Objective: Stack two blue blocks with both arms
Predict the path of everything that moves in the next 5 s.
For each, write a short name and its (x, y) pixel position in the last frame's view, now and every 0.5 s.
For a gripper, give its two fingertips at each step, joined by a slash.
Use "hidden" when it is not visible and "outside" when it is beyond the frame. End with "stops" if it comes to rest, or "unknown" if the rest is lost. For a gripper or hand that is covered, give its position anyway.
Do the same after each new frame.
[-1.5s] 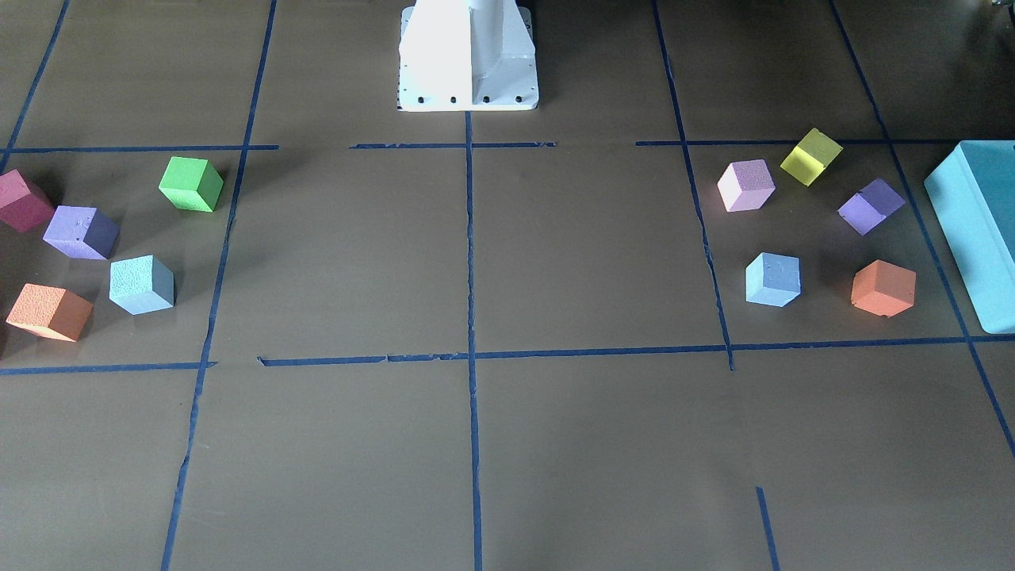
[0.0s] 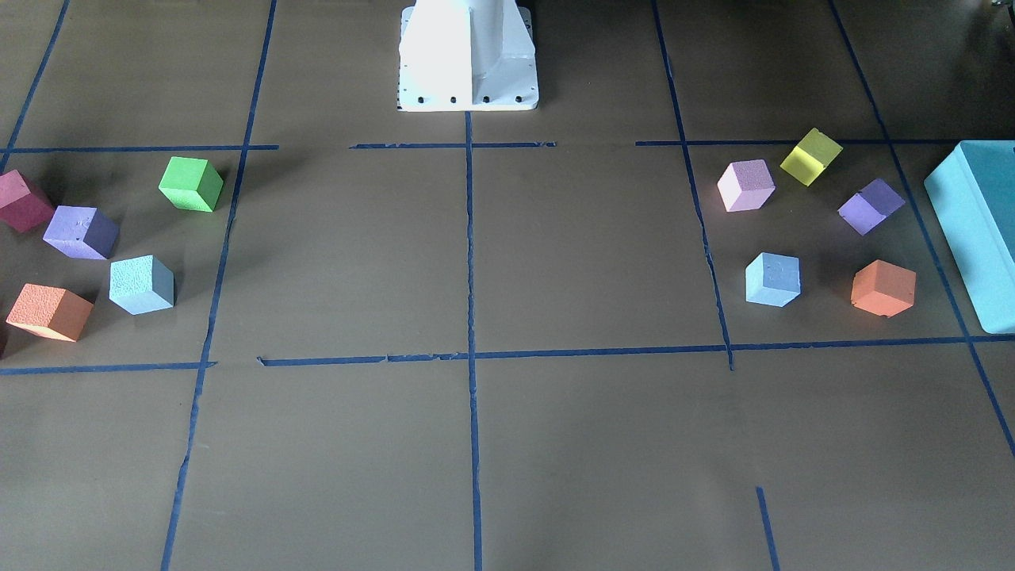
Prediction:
light blue block: (143, 284) (143, 284) (143, 284) (143, 285) (145, 287) (188, 291) (332, 296) (382, 284) (432, 272) (477, 260) (477, 260)
robot's right gripper: outside (97, 250)/(32, 269) (146, 270)/(84, 286) (159, 275)/(99, 290) (172, 280)/(116, 294) (190, 290)/(152, 300) (378, 296)/(341, 299) (497, 273)/(463, 271) (499, 267)/(467, 265) (502, 266)/(459, 265) (467, 284)/(406, 285)

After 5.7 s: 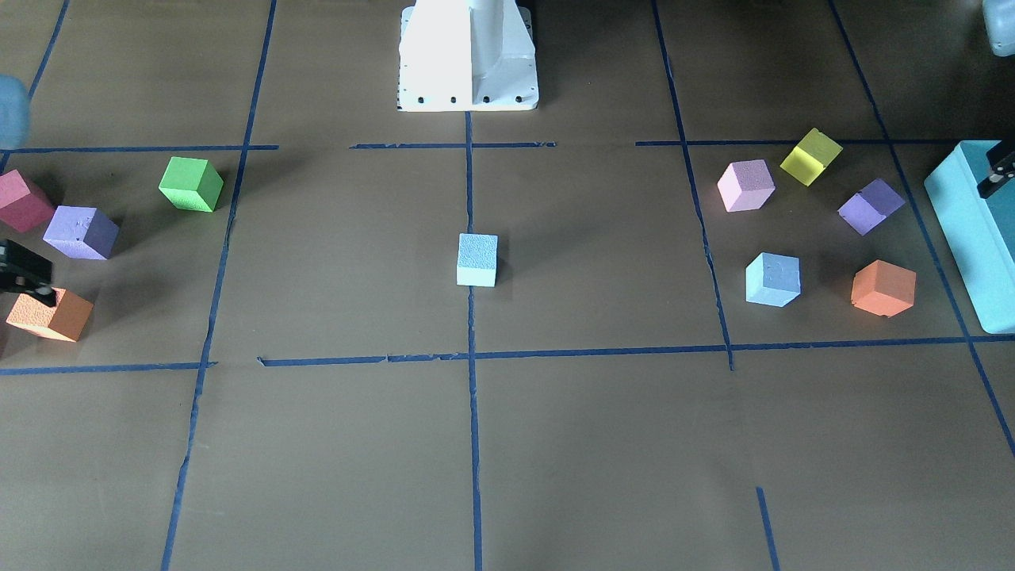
light blue block: (772, 279) (772, 279) (772, 279) (772, 279) (776, 281) (761, 282) (695, 282) (628, 281) (514, 246) (494, 241) (483, 239)
robot's left gripper: outside/(980, 196) (893, 236)/(834, 230) (822, 260)/(766, 257) (810, 276)/(754, 269) (813, 286)/(758, 279) (797, 299)/(761, 294) (756, 295)/(726, 292) (648, 292)/(615, 291) (526, 258)/(491, 255) (498, 254)/(464, 251) (497, 257)/(464, 254)
robot's right gripper: (52, 300)/outside outside stops

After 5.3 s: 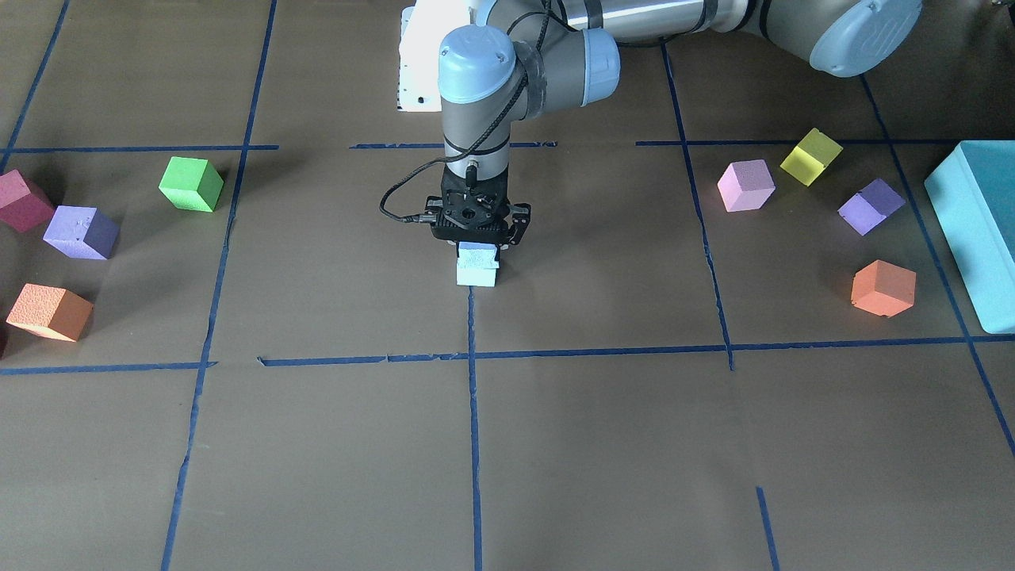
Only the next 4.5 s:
robot's left gripper: (495, 255)/(462, 252) (493, 250)/(458, 247) (532, 245)/(470, 237) (750, 240)/(680, 225) outside/(962, 191) outside outside stops

